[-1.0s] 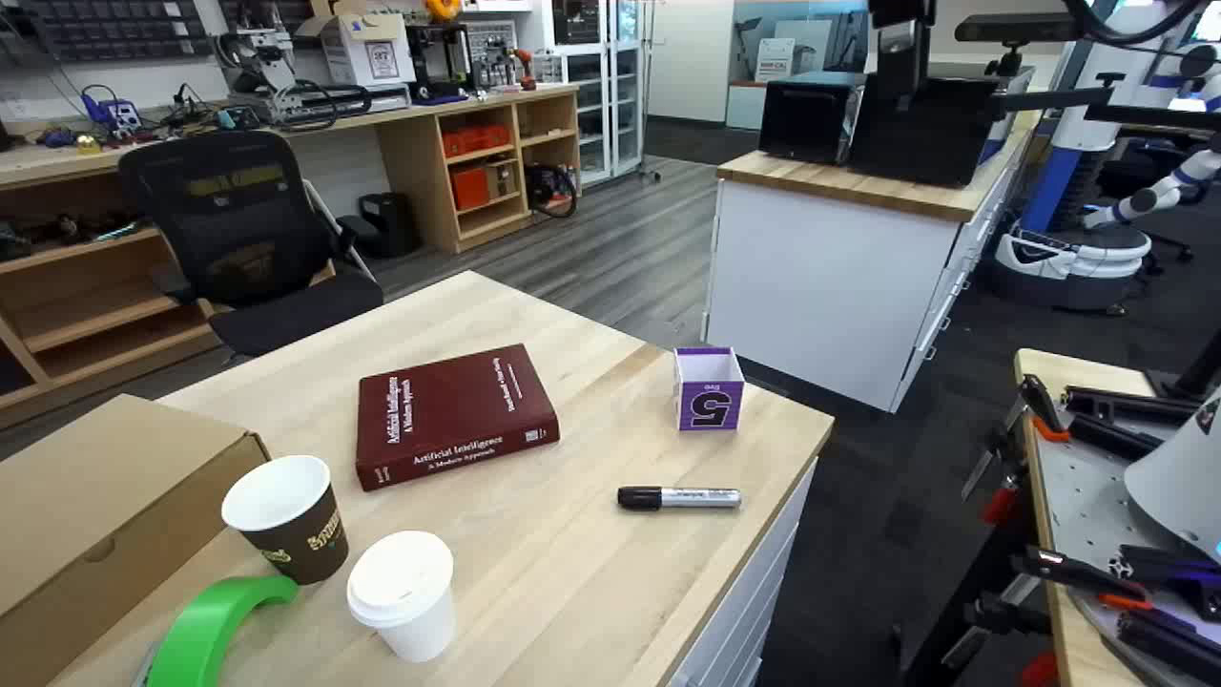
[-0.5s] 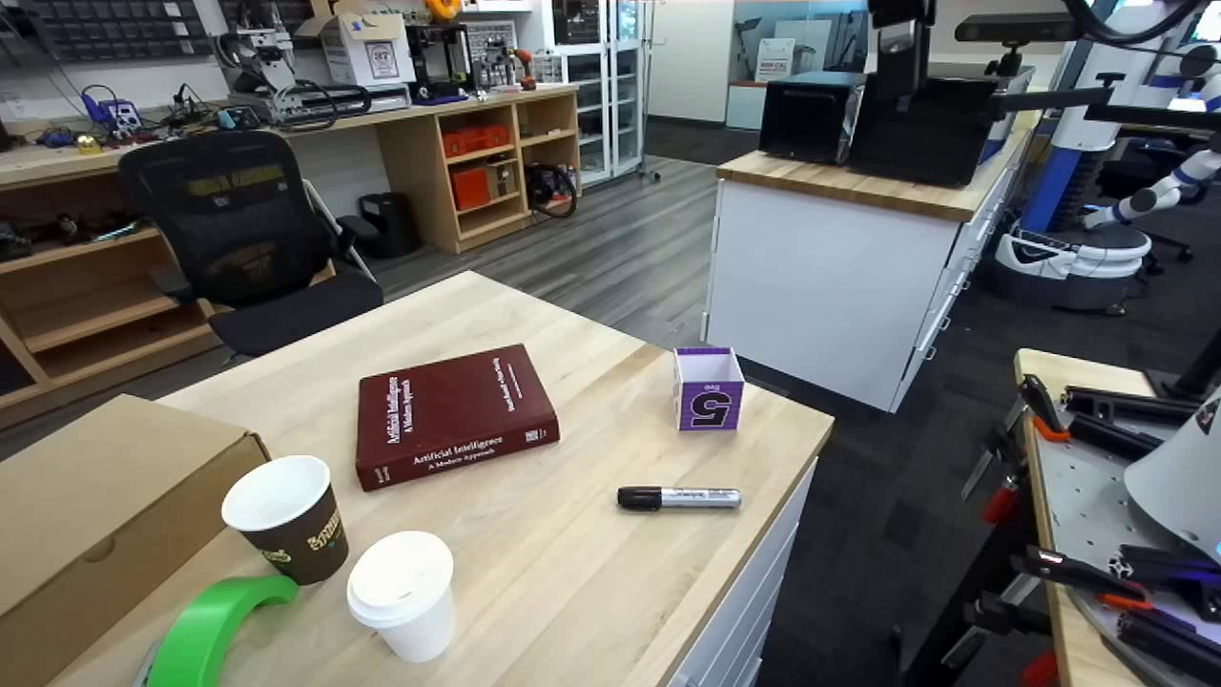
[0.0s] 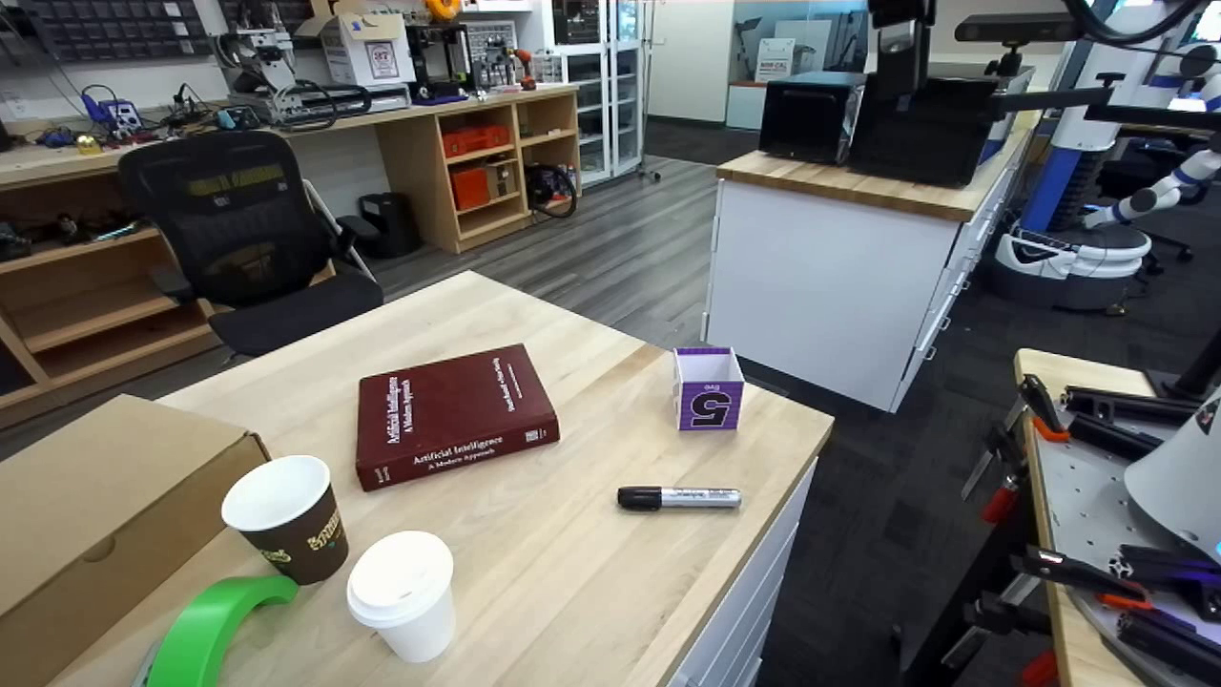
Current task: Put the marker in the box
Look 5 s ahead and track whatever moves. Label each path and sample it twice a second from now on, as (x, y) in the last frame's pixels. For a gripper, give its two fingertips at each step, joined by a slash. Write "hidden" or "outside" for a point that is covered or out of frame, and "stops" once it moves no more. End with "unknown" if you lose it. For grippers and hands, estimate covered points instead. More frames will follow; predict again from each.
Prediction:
gripper: (904, 89)/(891, 97) (850, 120)/(827, 141) (786, 221)/(777, 263) (770, 263)/(768, 310) (762, 269)/(759, 316) (700, 324)/(692, 375) (668, 381)/(660, 433) (666, 426)/(665, 482) (659, 456)/(665, 513) (651, 462)/(658, 517) (645, 476)/(650, 521)

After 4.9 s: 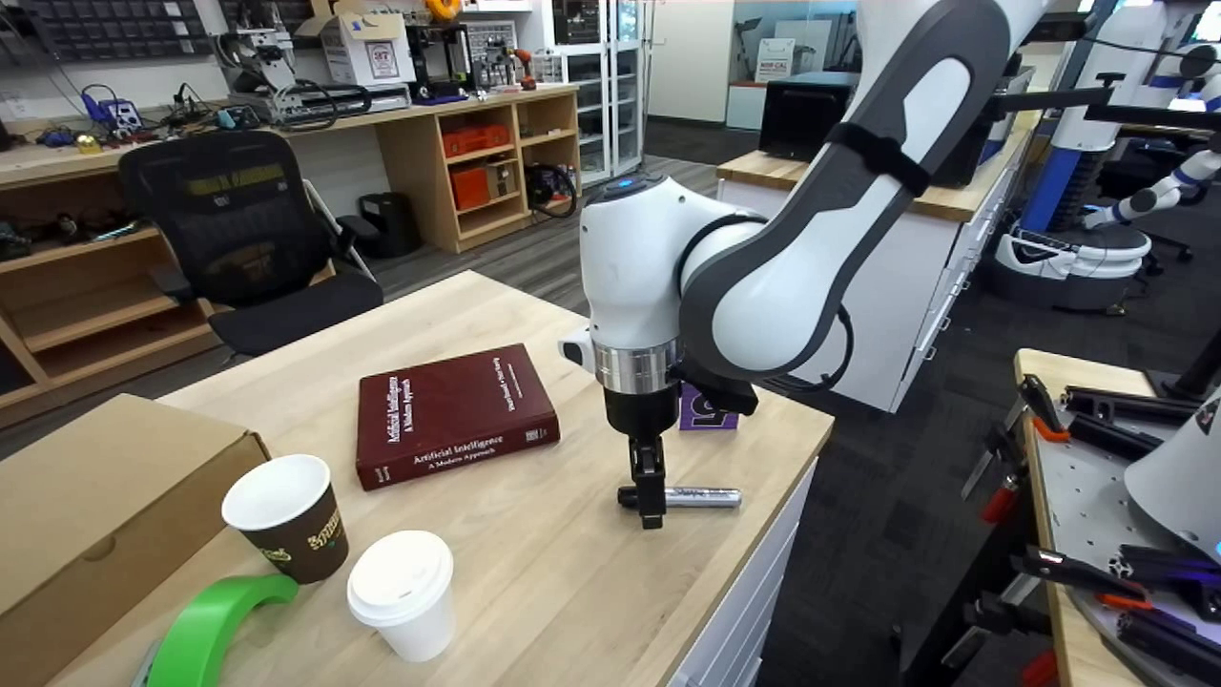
black and silver marker: (679, 498) (678, 496) (664, 466) (640, 378) (643, 332) (650, 299) (655, 299) (660, 311) (670, 319) (685, 330) (694, 352)
gripper: (646, 474)/(652, 522) (643, 489)/(646, 511) (628, 462)/(629, 477) (602, 363)/(601, 377) (609, 314)/(604, 325) (625, 277)/(619, 288) (632, 275)/(624, 286) (637, 289)/(628, 300) (652, 296)/(641, 306) (668, 304)/(657, 314) (686, 322)/(675, 331)

